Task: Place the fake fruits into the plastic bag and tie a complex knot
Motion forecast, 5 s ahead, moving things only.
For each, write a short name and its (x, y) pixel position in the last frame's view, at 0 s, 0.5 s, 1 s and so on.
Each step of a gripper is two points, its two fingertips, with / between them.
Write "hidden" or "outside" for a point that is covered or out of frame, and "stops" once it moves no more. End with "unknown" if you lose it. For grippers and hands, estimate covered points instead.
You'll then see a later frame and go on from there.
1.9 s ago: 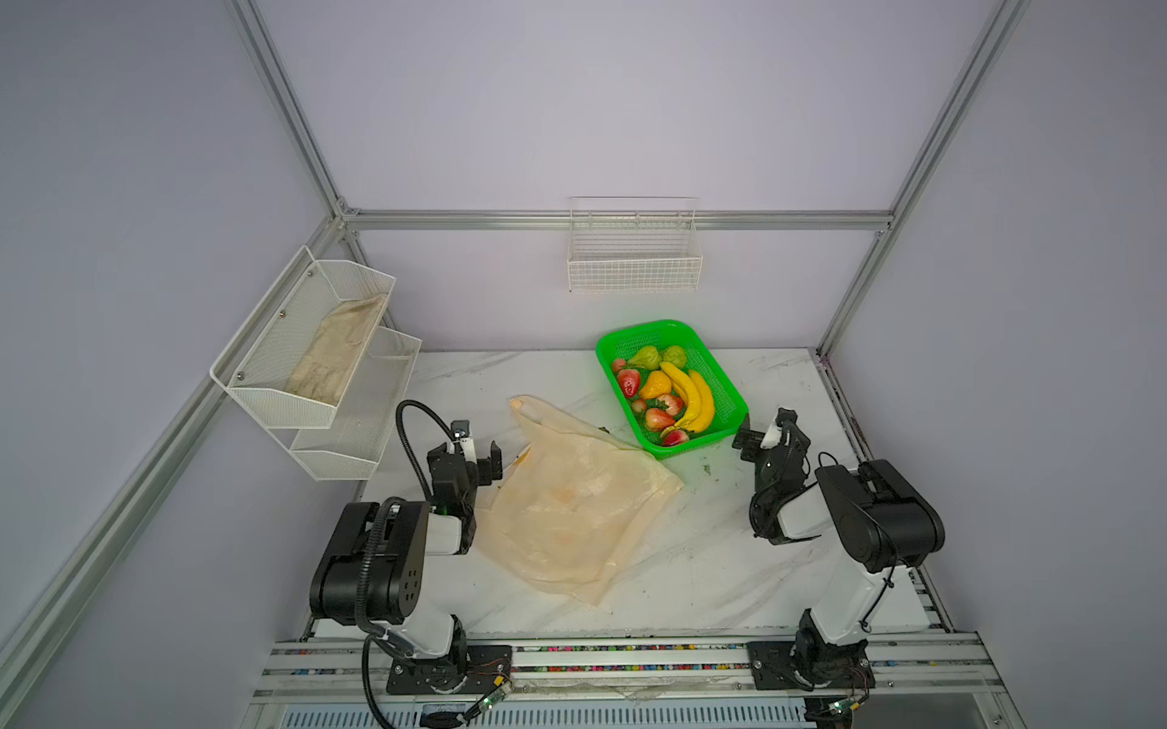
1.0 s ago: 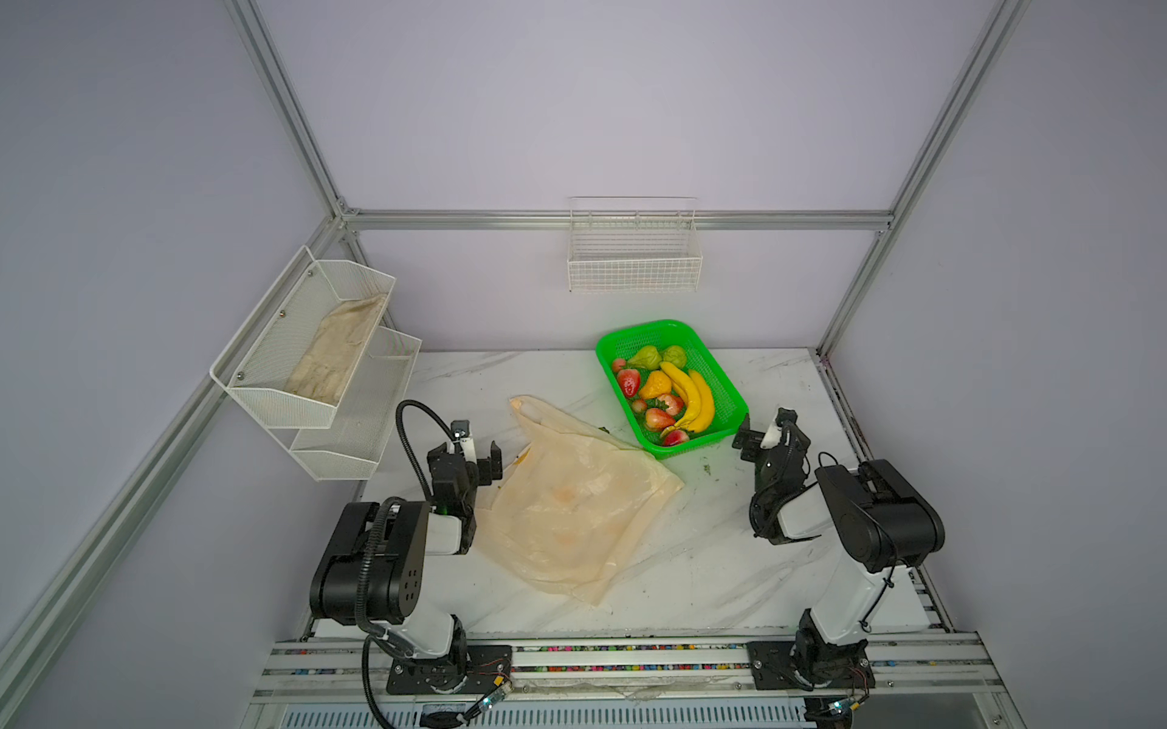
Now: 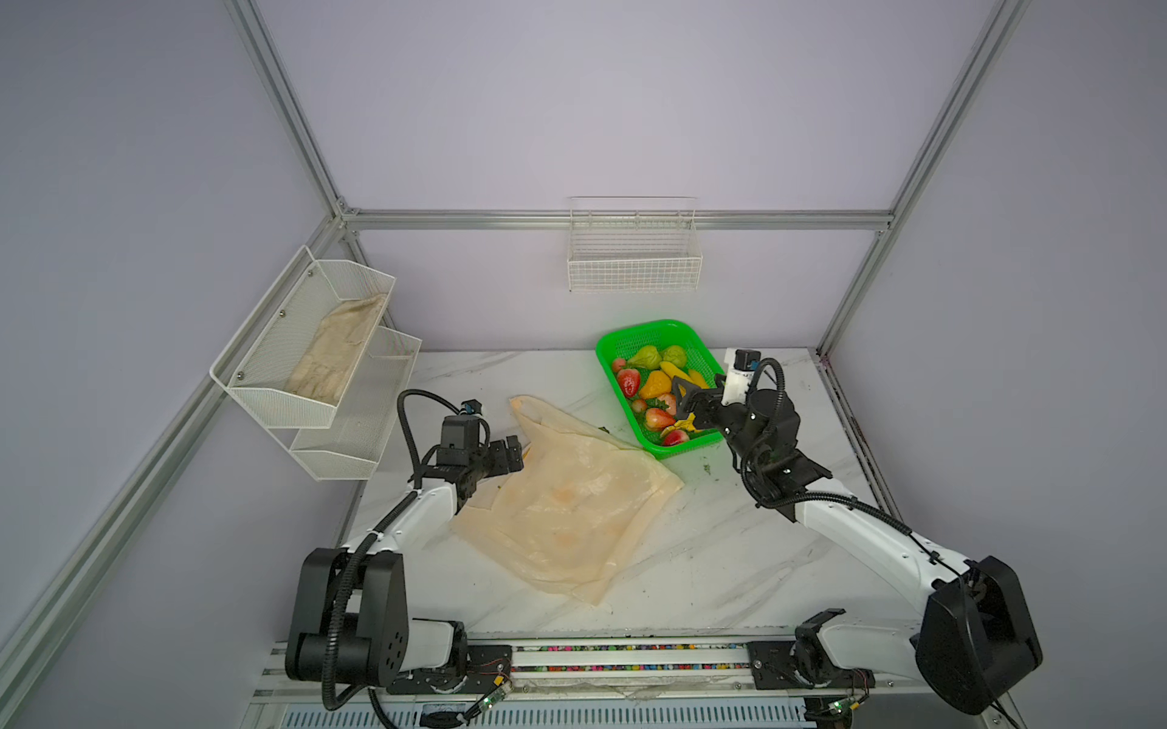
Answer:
beige plastic bag: (569, 503) (569, 503) (573, 504) (497, 441) (511, 428) (521, 456) (552, 457) (565, 459) (549, 457) (523, 453) (518, 452)
robot's left gripper: (479, 455)/(520, 448) (500, 482)/(527, 479) (518, 484)/(524, 484) (479, 399)/(480, 399) (555, 402)/(556, 403) (548, 428)/(549, 428) (533, 387)/(533, 388) (542, 397)/(543, 398) (534, 423)/(551, 424) (507, 424)/(546, 454) (507, 441)/(514, 482)
robot's right gripper: (677, 377)/(717, 376) (656, 417)/(690, 413) (655, 419)/(689, 415) (672, 403)/(710, 399) (682, 389)/(723, 387) (681, 394)/(723, 392) (656, 417)/(690, 410) (627, 462)/(653, 443) (595, 460)/(611, 457) (605, 418)/(622, 415) (629, 419)/(647, 412)

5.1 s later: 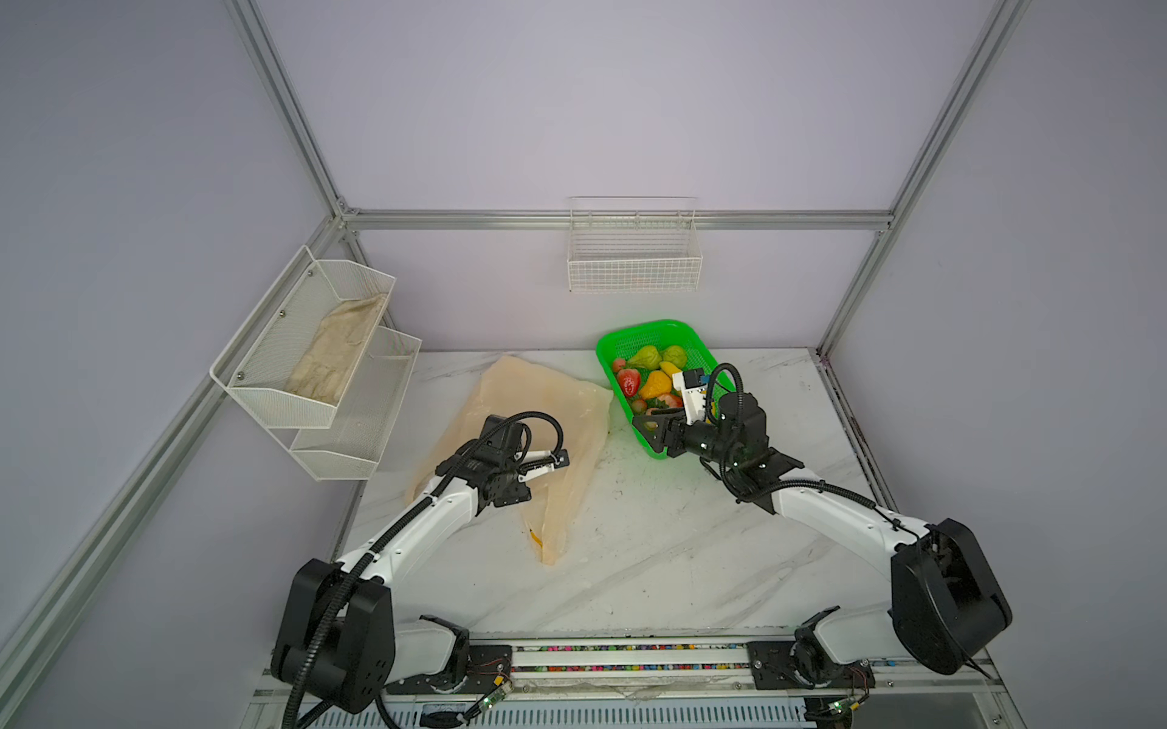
beige plastic bag: (518, 452) (518, 452) (520, 447) (517, 451) (521, 467) (527, 482) (534, 477) (528, 477) (521, 488) (531, 488) (535, 487)
robot's left gripper: (514, 445)/(520, 485) (534, 462)/(537, 497) (541, 473)/(542, 481) (544, 413)/(545, 413) (554, 436)/(555, 436) (556, 435)/(557, 435) (544, 451)/(561, 458) (545, 458)/(546, 458) (531, 444)/(531, 443) (538, 445)/(539, 445) (543, 443)/(544, 443)
robot's right gripper: (634, 420)/(651, 414) (637, 423)/(655, 417) (639, 426)/(658, 420) (620, 470)/(643, 446) (573, 496)/(596, 466) (595, 449)/(596, 448) (593, 426)/(594, 426) (601, 411)/(602, 411) (601, 409)/(638, 392) (671, 379)/(704, 373) (683, 383)/(707, 377)

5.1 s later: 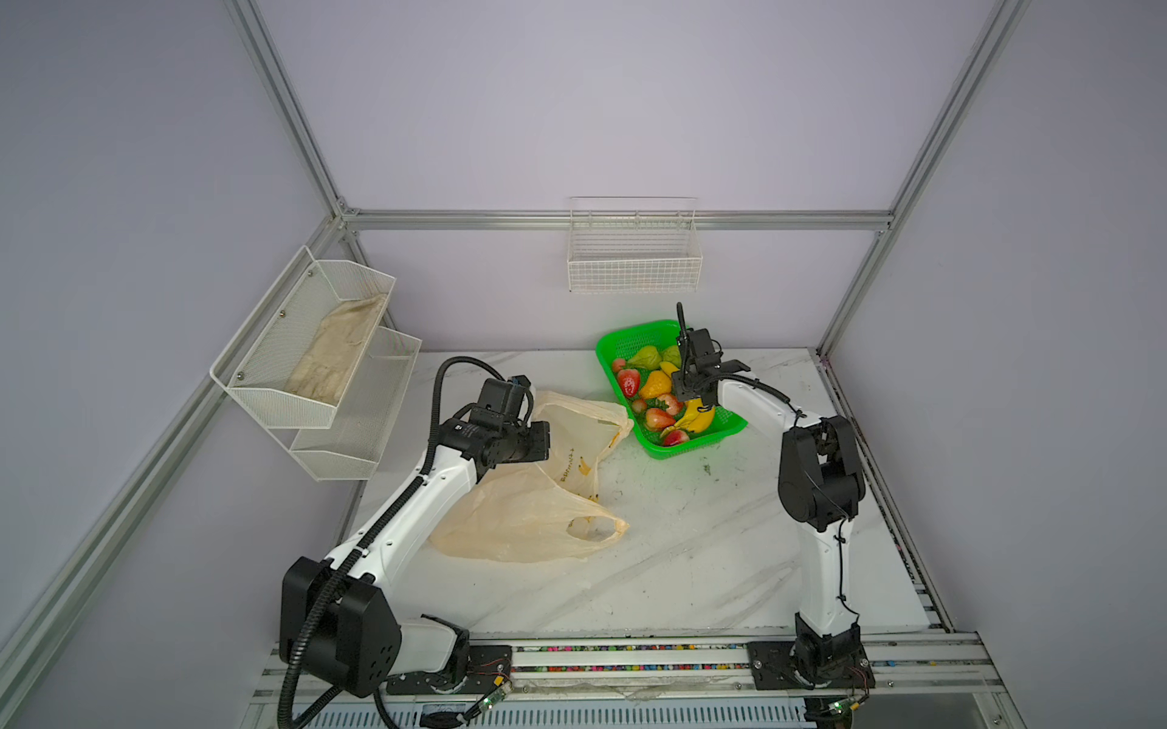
beige plastic bag: (536, 487) (538, 485) (540, 484) (542, 483) (542, 481) (543, 480) (545, 477) (547, 477) (552, 477) (562, 460) (571, 443)
yellow banana bunch: (693, 397) (692, 397) (692, 397) (691, 397) (699, 381) (706, 364) (675, 392) (615, 476) (616, 467) (623, 451) (629, 436)
robot's left gripper: (543, 443)/(544, 443) (546, 444)/(547, 444) (549, 442)/(550, 442) (549, 442)/(550, 442) (549, 442)/(550, 442) (551, 438)/(552, 438) (549, 434)/(550, 434) (554, 436)/(555, 436) (569, 440)/(570, 440) (593, 438)/(594, 438) (586, 443)/(587, 443)
robot's right gripper: (683, 384)/(708, 377) (680, 393)/(713, 389) (684, 403)/(717, 401) (685, 402)/(714, 400) (686, 400)/(711, 400) (695, 378)/(722, 378) (675, 399)/(703, 391) (617, 481)/(637, 460) (620, 476)/(642, 460) (612, 448)/(636, 434) (625, 434)/(650, 415)

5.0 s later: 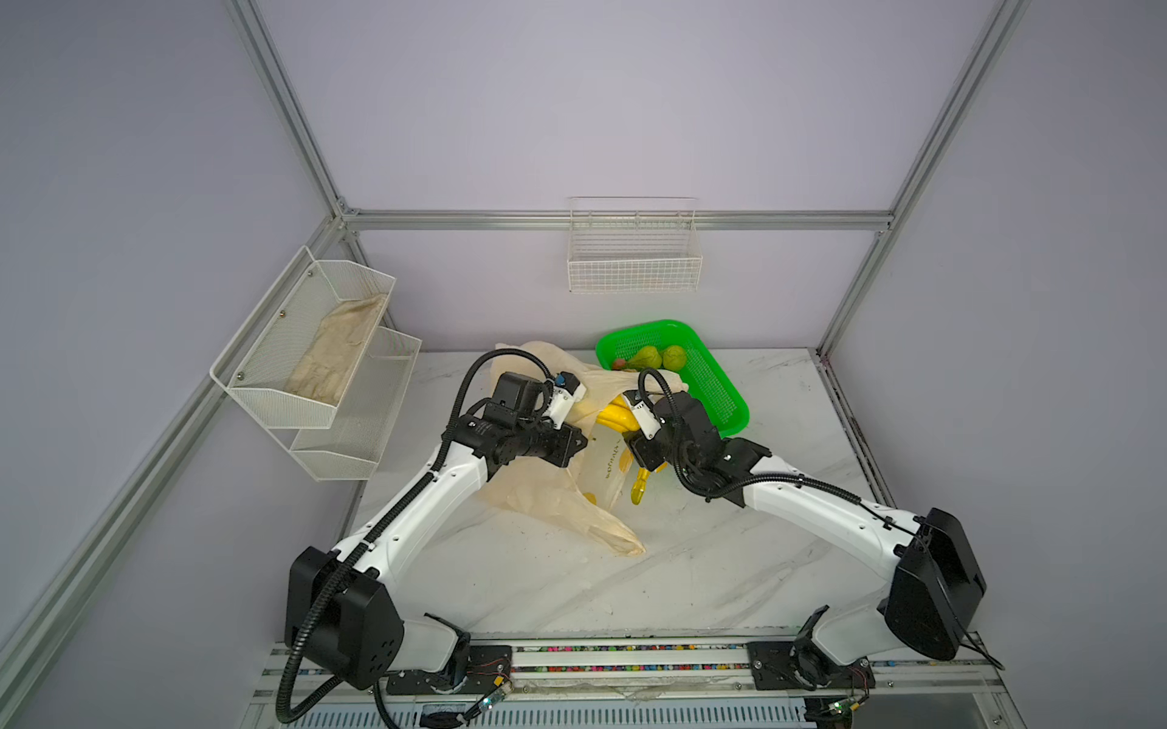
beige plastic bag: (571, 443) (580, 448) (591, 453) (589, 458) (586, 463) (588, 461) (584, 459) (585, 457) (574, 457) (558, 451) (535, 446)
yellow banana bunch: (629, 436) (625, 432) (625, 445) (618, 463) (612, 472) (613, 474) (612, 474) (607, 476) (589, 488) (575, 481) (558, 473)
robot's left gripper: (586, 443)/(587, 443) (600, 438)/(601, 438) (614, 421)/(614, 420) (613, 429)/(614, 428) (581, 431)/(582, 431) (568, 433)/(569, 433) (567, 439)/(567, 439) (561, 443)/(562, 443) (556, 446)/(557, 446) (520, 427)/(520, 427) (479, 414)/(480, 414)
robot's right gripper: (625, 434)/(650, 415) (613, 431)/(640, 422) (601, 453)/(625, 450) (588, 478)/(611, 477) (581, 475)/(614, 468) (609, 469)/(639, 450) (601, 493)/(617, 461) (640, 506)/(654, 470) (618, 537)/(627, 497) (614, 546)/(628, 505) (623, 558)/(641, 521)

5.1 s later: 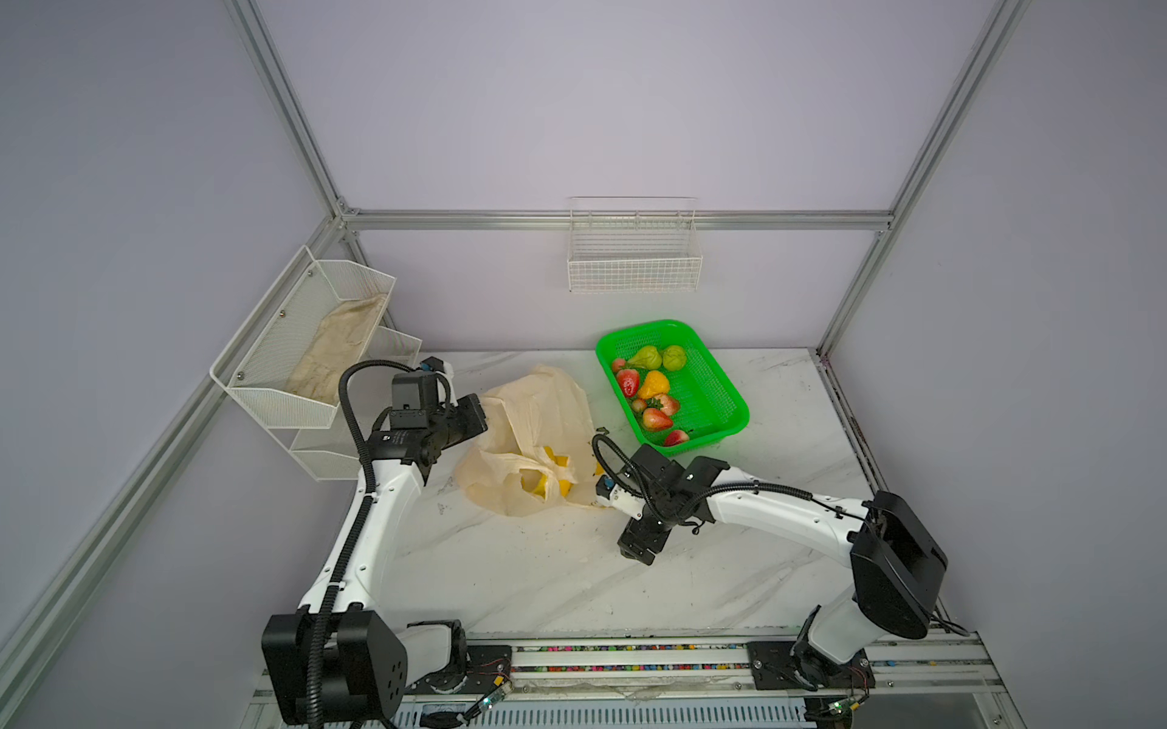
red-yellow apple: (664, 405) hidden hidden hidden hidden hidden (687, 401) hidden hidden hidden hidden
robot's left gripper: (482, 412)/(482, 412) (505, 413)/(505, 413) stops
robot's right gripper: (625, 552)/(644, 516) (661, 403)/(697, 389) (647, 419)/(678, 407) (647, 422)/(673, 413) (649, 419)/(669, 411) (651, 394)/(670, 387) (652, 407)/(682, 396) (652, 429)/(679, 419) (653, 427)/(672, 419) (659, 398)/(679, 391) (643, 416)/(671, 406)

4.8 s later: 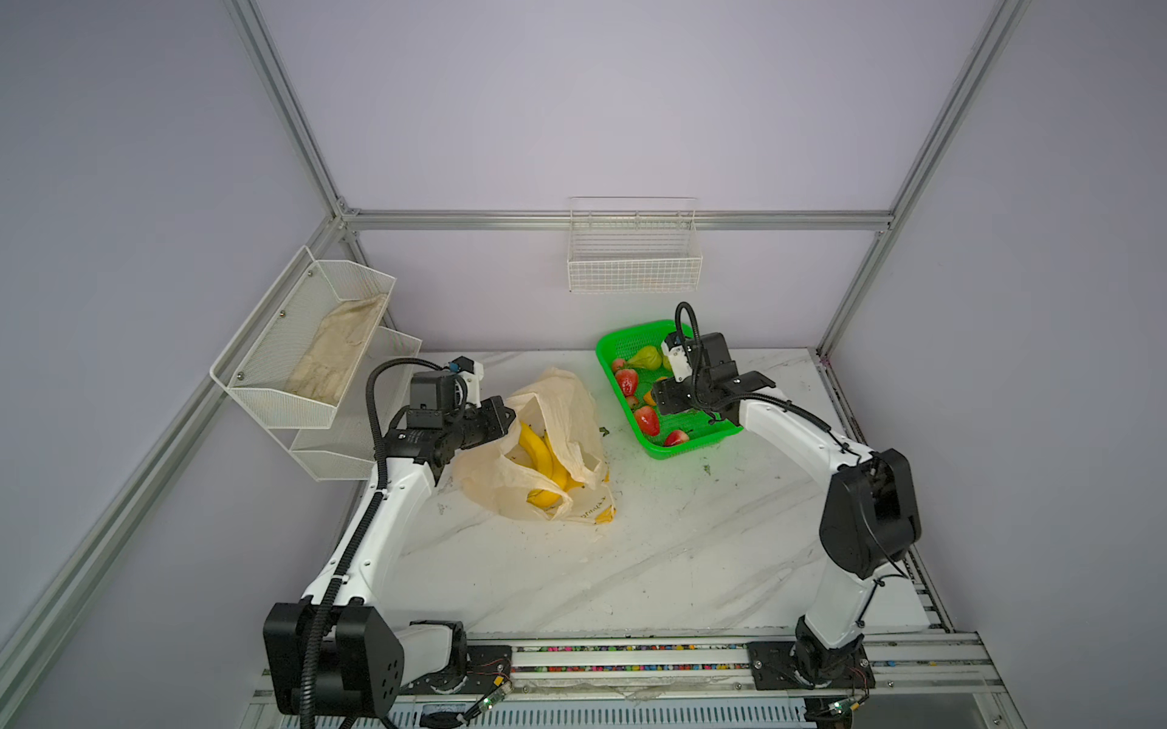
large red strawberry: (647, 421) (647, 421) (649, 428) (652, 435) (627, 508) (585, 488) (565, 456) (565, 471) stops
robot's left gripper: (514, 414)/(514, 414) (514, 414)/(514, 413) (514, 414)/(514, 413) (514, 414)/(515, 413) (522, 415)/(523, 415) (525, 417)/(526, 416) (536, 420)/(537, 419) (535, 419)/(536, 419) (527, 420)/(528, 420) stops
robot's right gripper: (653, 394)/(682, 384) (636, 423)/(662, 413) (632, 419)/(652, 412) (648, 403)/(670, 395) (614, 514)/(629, 494) (571, 499)/(588, 478) (550, 454)/(573, 446) (550, 469)/(583, 457) (578, 481)/(604, 461) (661, 400)/(692, 393) (643, 389)/(674, 385)

